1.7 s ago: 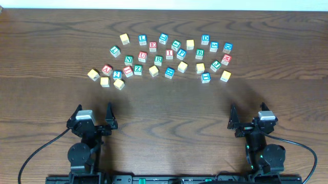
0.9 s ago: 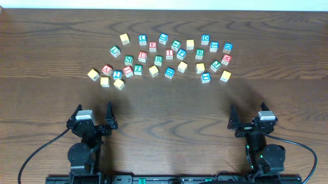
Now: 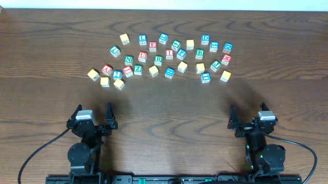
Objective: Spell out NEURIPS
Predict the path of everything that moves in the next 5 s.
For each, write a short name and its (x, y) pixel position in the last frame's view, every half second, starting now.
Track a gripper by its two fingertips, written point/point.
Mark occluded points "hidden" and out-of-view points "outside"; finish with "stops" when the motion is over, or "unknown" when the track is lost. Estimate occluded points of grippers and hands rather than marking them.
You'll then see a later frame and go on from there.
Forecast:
robot's left gripper: (81, 106)/(108, 103) (81, 106)/(108, 103) (81, 106)/(108, 103) (81, 106)/(108, 103) (81, 106)/(108, 103) (81, 106)/(108, 103) (81, 106)/(108, 103) (81, 106)/(108, 103) (81, 106)/(108, 103) (80, 105)/(108, 102) (76, 99)/(105, 97)

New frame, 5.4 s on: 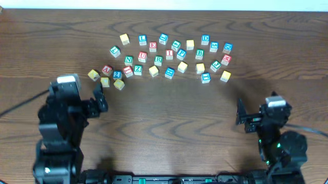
robot's left gripper: (67, 85)/(99, 82) (63, 66)/(96, 65) (69, 51)/(101, 50) (71, 55)/(102, 55) (71, 56)/(101, 54) (72, 55)/(101, 51) (77, 56)/(104, 52) (85, 49)/(111, 46) (99, 46)/(126, 45) (110, 43)/(136, 44) (113, 45)/(138, 46)
robot's right gripper: (238, 97)/(270, 92) (231, 75)/(261, 67) (221, 57)/(247, 50) (215, 53)/(239, 49) (197, 56)/(218, 56) (192, 52)/(213, 53) (184, 53)/(205, 52) (183, 55)/(204, 56) (192, 58)/(214, 61) (209, 55)/(231, 60) (209, 56)/(232, 61)

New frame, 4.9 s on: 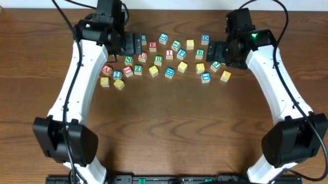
green N letter block: (129, 60) (129, 60) (129, 60) (129, 60) (129, 60) (129, 60) hidden (130, 61) (140, 82) (144, 93) (144, 94)
robot's left gripper: (112, 46)/(138, 46) (119, 49)/(136, 52) (119, 53)/(134, 55) (122, 55)/(134, 58) (123, 58)/(134, 60) (124, 57)/(133, 59) (126, 58)/(132, 59) (118, 44)/(125, 45) (138, 81)/(145, 82) (141, 91)/(147, 91) (142, 89)/(148, 90)

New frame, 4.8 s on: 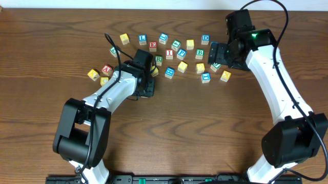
robot's left gripper: (142, 89)/(147, 90) (141, 91)/(147, 92) (141, 90)/(149, 92) (140, 90)/(150, 92) (140, 74)/(151, 76) (133, 69)/(145, 71) (118, 62)/(131, 63) (112, 63)/(125, 63) (112, 63)/(125, 63) (112, 63)/(125, 62) (109, 60)/(122, 59)
robot's right gripper: (211, 59)/(236, 63) (211, 59)/(236, 63) (211, 59)/(236, 63) (211, 59)/(236, 63) (211, 58)/(236, 63) (211, 58)/(236, 63) (211, 58)/(236, 63) (210, 58)/(236, 63) (210, 58)/(236, 63) (210, 58)/(235, 63) (205, 53)/(230, 58)

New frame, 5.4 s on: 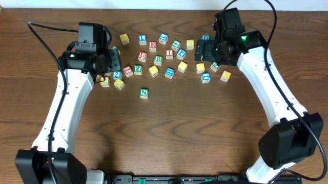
robot's left gripper: (105, 61)/(118, 60) (105, 61)/(118, 60) (105, 61)/(118, 60) (105, 62)/(118, 61) (104, 59)/(117, 57) (103, 56)/(116, 55) (104, 52)/(116, 51) (105, 54)/(118, 53) (105, 54)/(118, 53) (108, 54)/(121, 53) (108, 54)/(121, 53)
robot's right gripper: (196, 54)/(221, 57) (196, 53)/(220, 57) (196, 53)/(221, 57) (195, 53)/(220, 57) (193, 54)/(218, 57) (193, 54)/(218, 57) (189, 50)/(214, 52) stops

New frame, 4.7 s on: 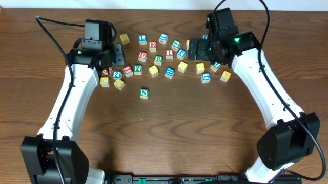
robot's left gripper: (108, 54)/(121, 53) (108, 54)/(121, 53) (108, 53)/(121, 52) (112, 55)/(124, 54) (114, 50)/(125, 50) (118, 49)/(130, 49) (126, 25)/(139, 26) (142, 29)/(154, 30) (145, 34)/(156, 35) (146, 41)/(160, 43) (146, 40)/(160, 42)
robot's right gripper: (189, 51)/(214, 54) (188, 52)/(213, 54) (188, 50)/(212, 52) (187, 48)/(212, 50) (186, 45)/(211, 47) (186, 45)/(211, 47) (198, 45)/(223, 49) (208, 49)/(233, 55) (209, 54)/(234, 59) stops

